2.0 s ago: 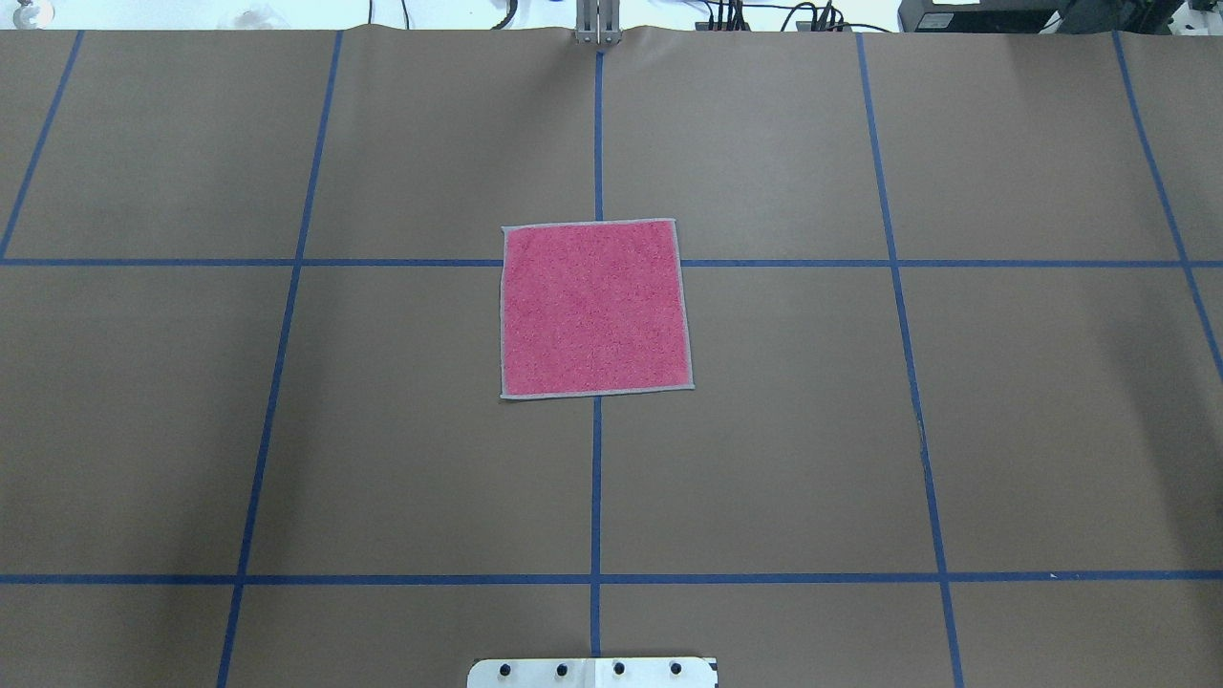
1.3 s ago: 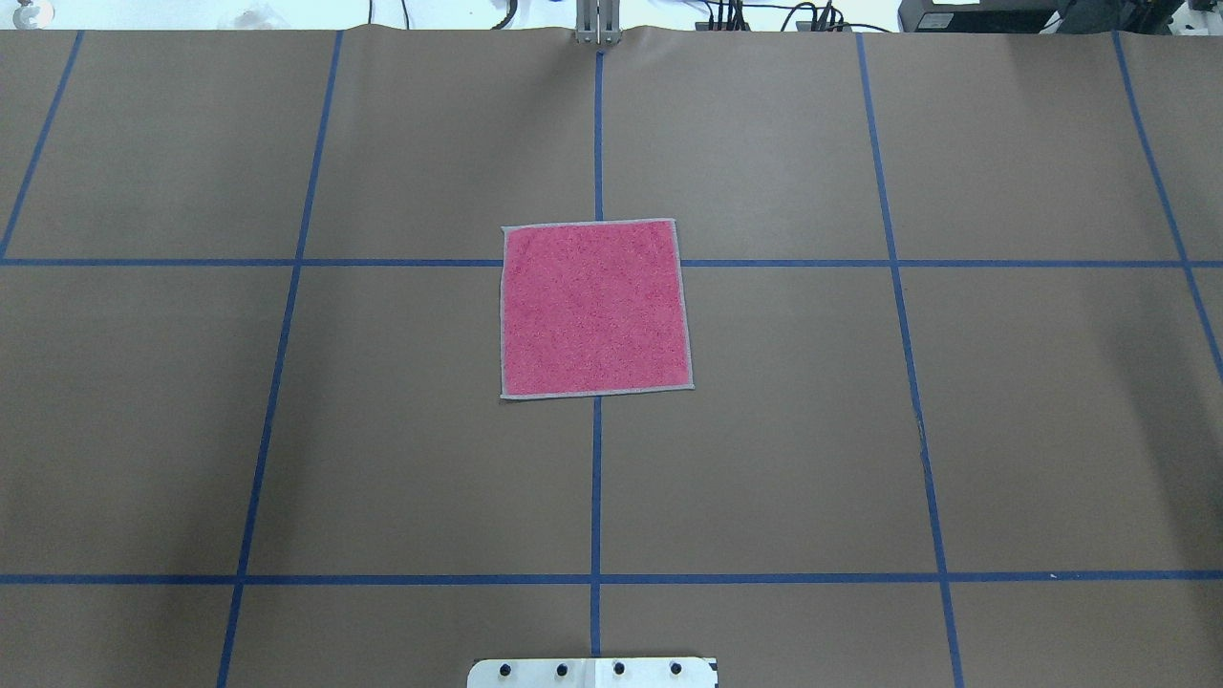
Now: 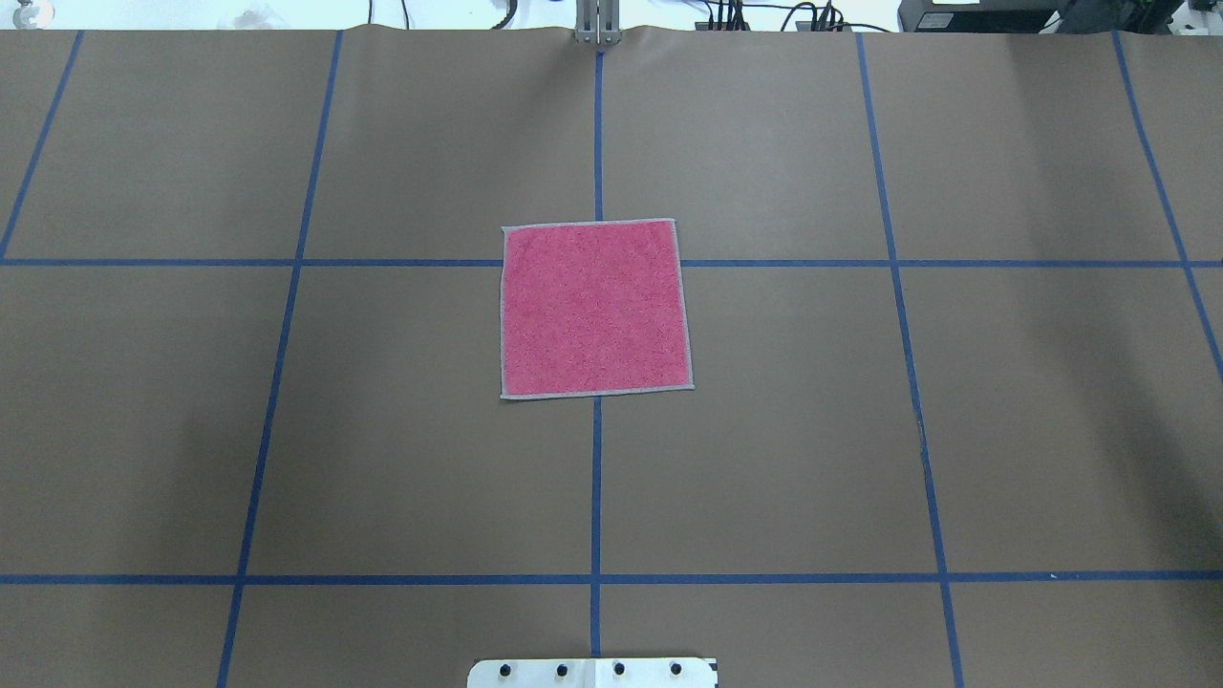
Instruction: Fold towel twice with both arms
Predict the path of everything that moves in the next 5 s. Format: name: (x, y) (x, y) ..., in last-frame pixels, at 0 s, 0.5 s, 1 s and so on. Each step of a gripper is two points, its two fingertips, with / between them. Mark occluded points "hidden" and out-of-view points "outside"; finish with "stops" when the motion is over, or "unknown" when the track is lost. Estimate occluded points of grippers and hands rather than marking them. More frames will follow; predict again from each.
robot's left gripper: outside (35, 269)/(103, 259) (217, 309)/(288, 285) (354, 364)/(423, 336) (431, 368)/(496, 335) (470, 366)/(529, 335) (488, 379)/(539, 353) (496, 384)/(537, 363) (495, 389)/(536, 370) stops
robot's right gripper: outside (1120, 265)/(1195, 278) (989, 259)/(1062, 286) (871, 265)/(940, 302) (804, 294)/(871, 332) (795, 303)/(862, 340) stops

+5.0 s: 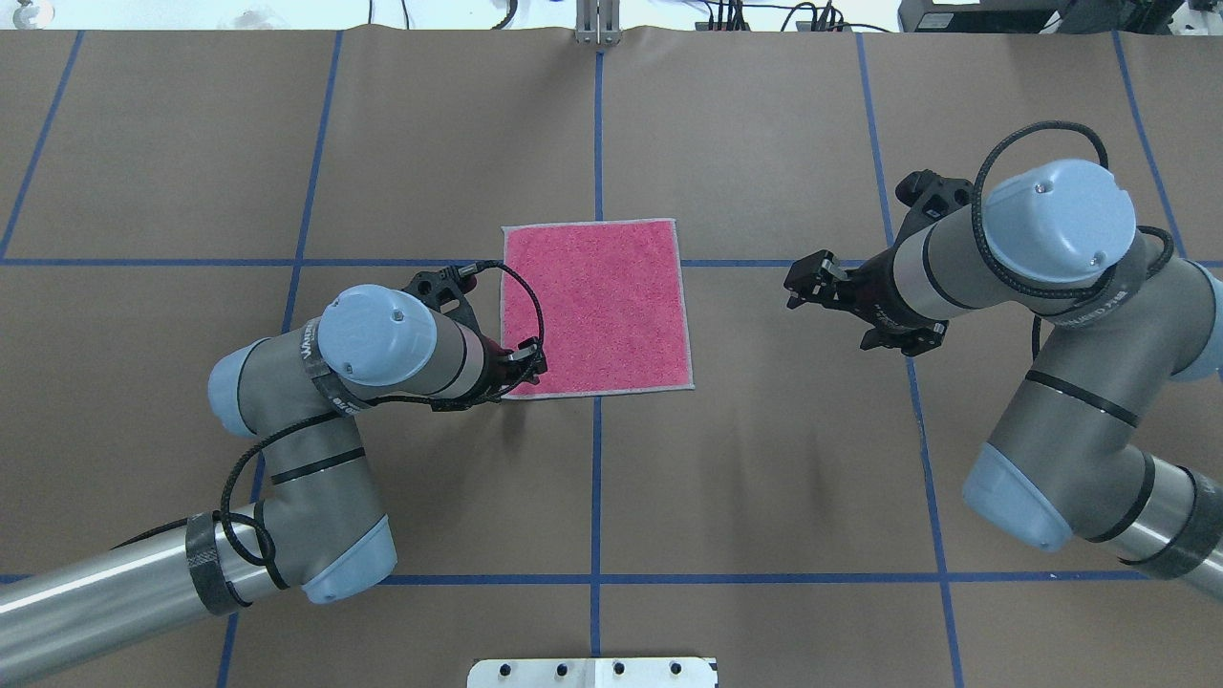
robot's right gripper: (794, 303)/(861, 340) (794, 303)/(861, 340) (794, 303)/(861, 340) (794, 303)/(861, 340) (794, 303)/(861, 341) (772, 321)/(839, 355) (709, 338)/(773, 370) (681, 338)/(744, 370) (670, 347)/(729, 377) (667, 359)/(712, 385) (666, 369)/(705, 392)

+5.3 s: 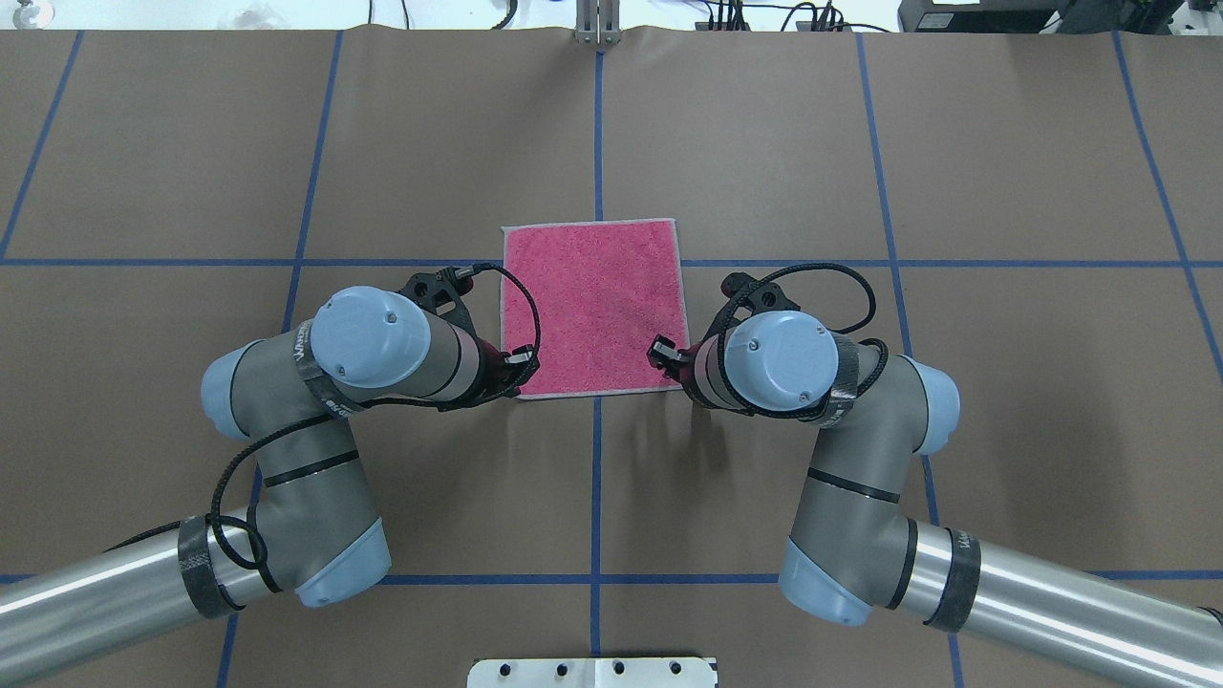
robot's right gripper: (668, 371)/(701, 390) (676, 377)/(691, 385) (684, 380)/(684, 380) (676, 374)/(703, 389) (668, 369)/(711, 394) (671, 372)/(704, 391) (674, 373)/(701, 389) (678, 377)/(695, 387) (683, 378)/(687, 381) stops

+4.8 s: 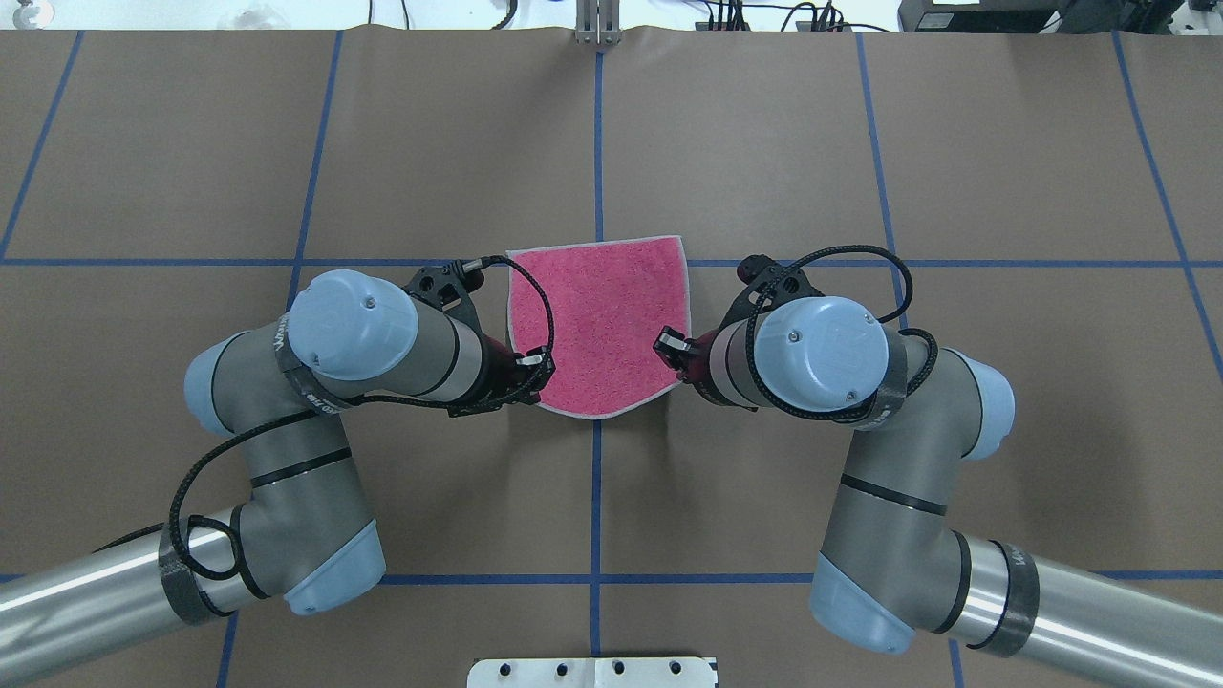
pink and grey towel: (600, 325) (604, 318) (602, 298) (604, 293) (604, 289) (604, 287) (604, 284) stops
robot's left gripper: (535, 395)/(536, 395) (525, 364)/(526, 364) (509, 322)/(510, 322) (528, 280)/(529, 279) (526, 264)/(527, 264) (522, 266)/(522, 266) (528, 259)/(529, 258) (521, 249)/(521, 249) (512, 251)/(522, 246) (485, 251)/(545, 222) (490, 265)/(551, 238)
robot's right gripper: (684, 373)/(686, 374) (686, 366)/(688, 367) (688, 339)/(690, 340) (695, 314)/(697, 315) (687, 277)/(689, 278) (682, 257)/(684, 257) (683, 253)/(685, 254) (676, 249)/(678, 250) (681, 236)/(689, 241) (679, 208)/(731, 234) (715, 217)/(779, 235)

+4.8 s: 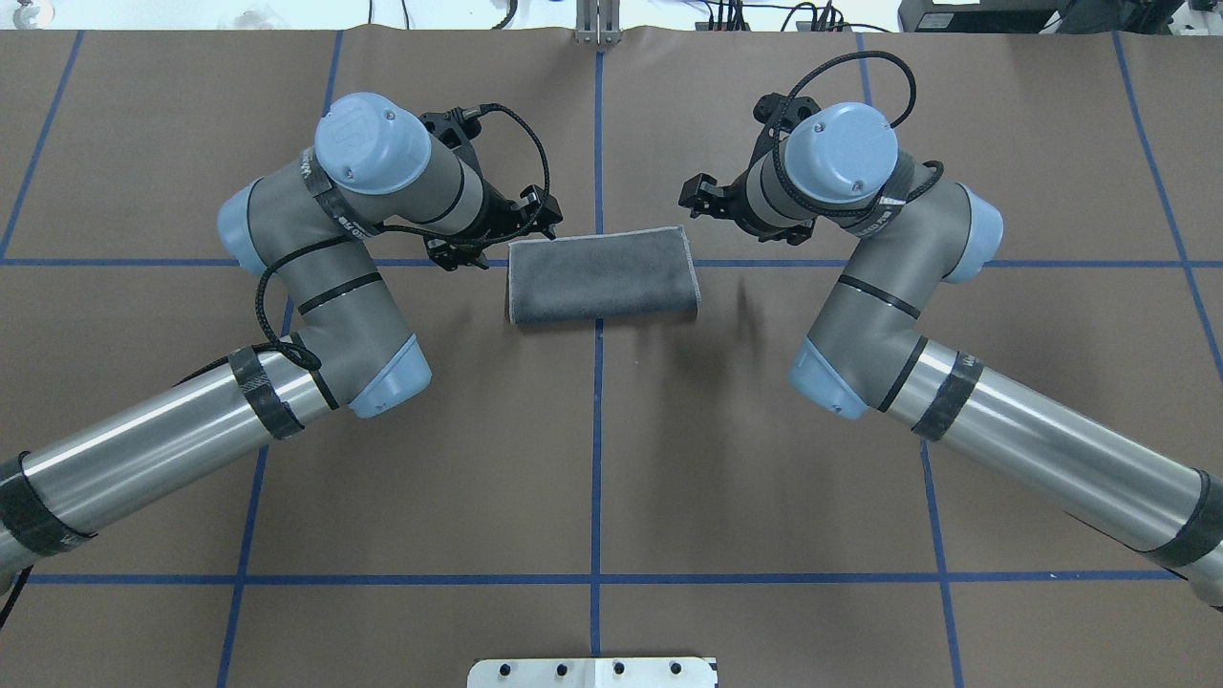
pink and grey towel: (602, 277) (602, 277) (602, 277) (602, 277) (602, 277) (602, 277) (602, 277) (602, 277) (599, 277) (581, 289) (537, 309)
robot's left gripper: (489, 261)/(550, 234) (480, 280)/(537, 254) (488, 306)/(534, 273) (495, 305)/(533, 267) (504, 316)/(539, 280) (511, 323)/(539, 293) (514, 321)/(533, 301) (517, 319)/(531, 303) (520, 314)/(522, 311) (508, 323)/(509, 322) (452, 344)/(452, 344)
robot's right gripper: (697, 213)/(760, 235) (755, 216)/(819, 228) (802, 209)/(866, 215) stops

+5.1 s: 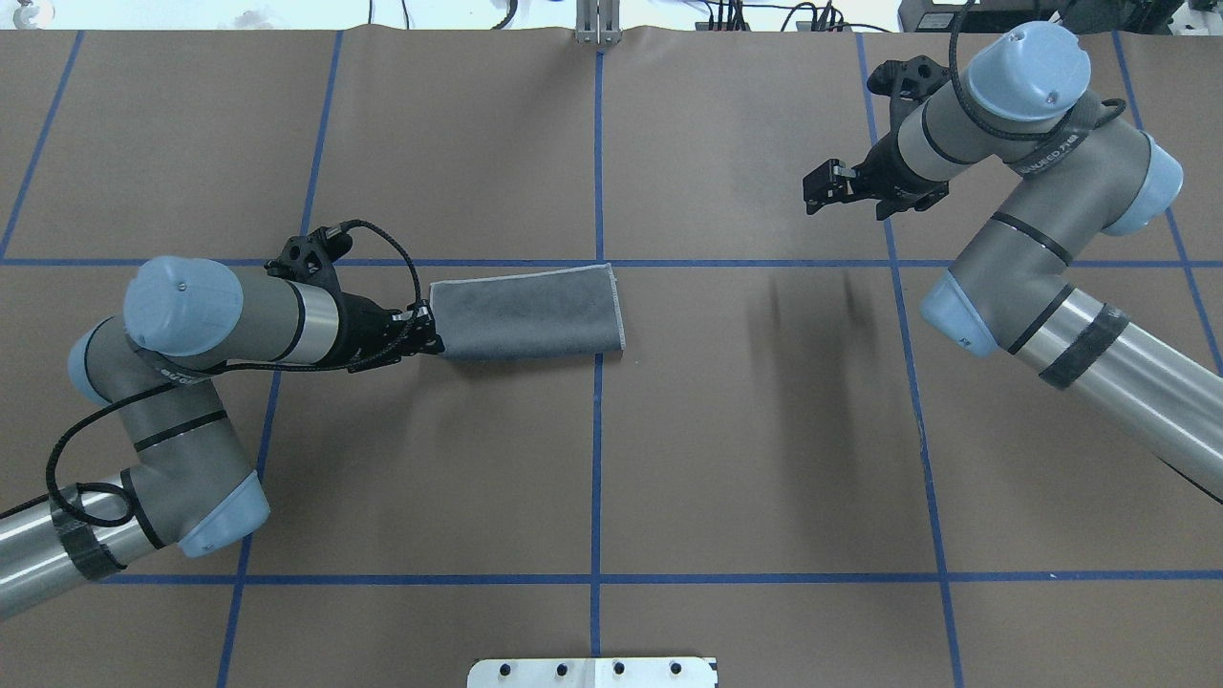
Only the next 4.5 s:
pink and grey towel: (526, 313) (492, 327) (501, 331) (531, 326) (544, 323) (553, 321) stops
robot's left gripper: (439, 347)/(439, 347) (399, 349)/(400, 349) (435, 335)/(435, 334) (504, 313)/(505, 313) (562, 313)/(563, 313) (591, 307)/(591, 307) (587, 319)/(617, 309) (530, 309)/(601, 292) (364, 317)/(442, 326) (138, 281)/(214, 313)
robot's right gripper: (811, 209)/(875, 214) (812, 211)/(876, 216) (812, 211)/(876, 216) (819, 214)/(883, 220) (829, 214)/(892, 218) (830, 215)/(894, 219) (832, 216)/(896, 219) (862, 219)/(926, 221) (1015, 213)/(1079, 206) (1196, 231)/outside

